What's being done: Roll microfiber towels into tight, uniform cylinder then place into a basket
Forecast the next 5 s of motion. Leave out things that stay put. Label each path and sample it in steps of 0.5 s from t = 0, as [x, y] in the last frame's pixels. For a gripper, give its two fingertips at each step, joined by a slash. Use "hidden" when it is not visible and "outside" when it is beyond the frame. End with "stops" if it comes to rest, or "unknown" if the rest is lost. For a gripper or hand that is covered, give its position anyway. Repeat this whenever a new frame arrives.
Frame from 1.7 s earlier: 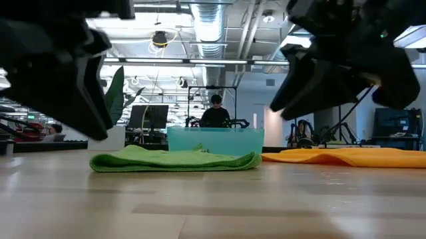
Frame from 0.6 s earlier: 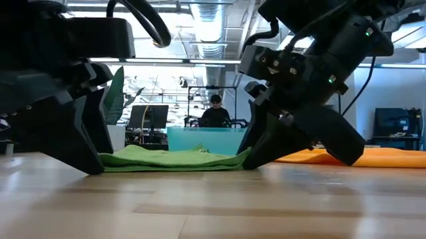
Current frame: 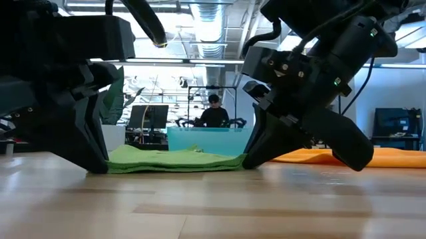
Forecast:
green microfiber towel: [176, 160] [176, 139] [173, 114] [179, 118] [187, 131] [184, 135] [182, 140] [183, 141] [188, 143] [191, 150] [190, 156]
robot's left gripper: [105, 173]/[104, 175] [105, 136]/[105, 136] [74, 60]/[74, 60] [73, 26]/[73, 26] [120, 82]/[120, 82] [108, 105]/[108, 106] [115, 110]/[115, 110] [119, 109]/[119, 110] [114, 108]/[114, 115] [83, 94]/[80, 103] [105, 94]/[105, 103]
robot's right gripper: [245, 165]/[243, 163] [253, 144]/[251, 142] [279, 83]/[277, 81] [278, 50]/[277, 48] [243, 109]/[243, 108] [225, 114]/[225, 114] [225, 116]/[225, 115] [222, 116]/[223, 116] [222, 118]/[222, 118] [220, 121]/[222, 120] [236, 113]/[239, 108]

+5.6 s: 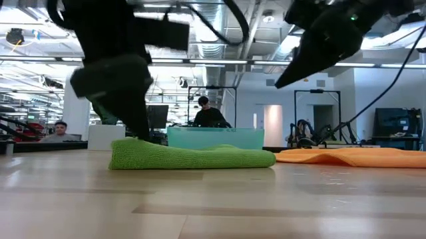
green microfiber towel: [190, 156] [186, 159] [171, 158] [163, 159] [167, 159] [167, 159] [167, 159] [167, 159] [167, 159] [160, 159] [156, 159]
robot's left gripper: [146, 132]/[147, 140] [138, 160]/[136, 168] [118, 118]/[116, 124] [88, 156]/[85, 165] [106, 120]/[104, 128] [119, 127]/[121, 135] [109, 152]/[110, 160] [121, 109]/[123, 113] [125, 131]/[126, 135] [98, 156]/[97, 161] [93, 161]/[91, 166]
robot's right gripper: [277, 84]/[275, 86] [262, 88]/[262, 91] [224, 105]/[224, 108] [219, 149]/[220, 148] [225, 143]/[226, 142] [253, 130]/[245, 128] [250, 157]/[242, 154] [246, 117]/[239, 117] [220, 131]/[218, 130] [229, 150]/[229, 150] [236, 151]/[236, 150]

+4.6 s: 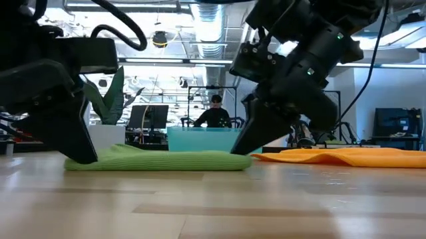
robot's left gripper: [90, 163]/[89, 168] [93, 153]/[90, 158] [103, 82]/[95, 83] [132, 10]/[121, 7] [141, 51]/[134, 49] [106, 108]/[91, 113] [93, 148]/[75, 162] [97, 155]/[84, 172] [93, 163]/[87, 171] [88, 170]/[88, 170] [64, 164]/[64, 164]
robot's right gripper: [233, 154]/[233, 153] [240, 141]/[239, 140] [284, 79]/[282, 78] [300, 63]/[298, 62] [291, 75]/[286, 75] [261, 133]/[251, 120] [238, 135]/[231, 126] [232, 168]/[225, 155] [228, 171]/[224, 161] [227, 173]/[226, 172] [259, 142]/[258, 143]

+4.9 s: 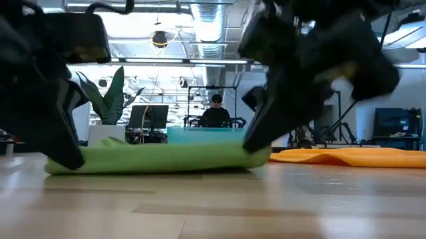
green microfiber towel: [158, 157] [154, 153] [163, 154] [172, 155] [174, 154] [177, 153] [184, 157] [184, 159] [182, 159] [184, 159] [195, 160]
robot's left gripper: [68, 170]/[68, 170] [53, 155]/[52, 155] [48, 153]/[48, 152] [64, 161]/[65, 161] [62, 145]/[62, 143] [47, 151]/[47, 150] [67, 157]/[67, 154] [39, 160]/[30, 153] [30, 86]/[3, 70] [82, 156]/[68, 154] [113, 158]/[109, 159]
robot's right gripper: [249, 149]/[249, 149] [256, 138]/[256, 140] [289, 130]/[288, 131] [272, 141]/[272, 142] [325, 119]/[325, 120] [308, 144]/[308, 145] [300, 145]/[300, 147] [297, 147]/[297, 148] [295, 147]/[295, 148] stops

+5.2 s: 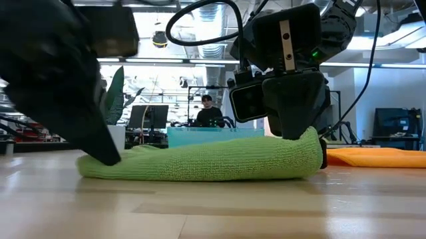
robot's left gripper: [117, 165]/[117, 166] [108, 180]/[109, 182] [105, 183]/[105, 185] [104, 184]/[105, 185] [103, 184]/[104, 186] [103, 185]/[104, 186] [103, 185]/[104, 186] [103, 184]/[105, 185] [108, 181]/[110, 182] [114, 153]/[108, 157] [159, 105]/[158, 107]
robot's right gripper: [293, 148]/[293, 150] [288, 144]/[292, 167] [296, 106]/[298, 133] [311, 49]/[292, 74] [293, 101]/[292, 103] [294, 134]/[293, 136] [269, 132]/[269, 133] [271, 158]/[271, 159] [280, 165]/[280, 165] [284, 168]/[283, 168] [285, 170]/[285, 170]

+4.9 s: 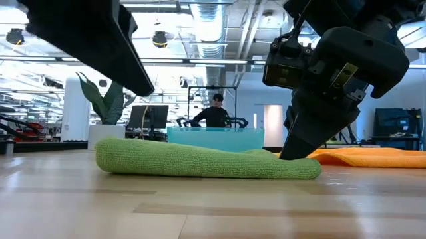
robot's left gripper: [155, 94]/[152, 95] [161, 139]/[160, 140] [136, 168]/[136, 168] [133, 172]/[133, 172] [130, 174]/[130, 174] [129, 175]/[129, 175] [128, 176]/[128, 176] [127, 177]/[127, 177] [127, 177]/[127, 177] [134, 176]/[134, 176] [133, 177]/[133, 177]
robot's right gripper: [285, 169]/[285, 170] [286, 170]/[285, 171] [286, 171]/[286, 171] [285, 169]/[283, 172] [290, 163]/[286, 171] [310, 124]/[303, 132] [341, 55]/[326, 62] [328, 98]/[310, 96] [315, 151]/[286, 134] [306, 170]/[282, 157] [339, 151]/[313, 142]

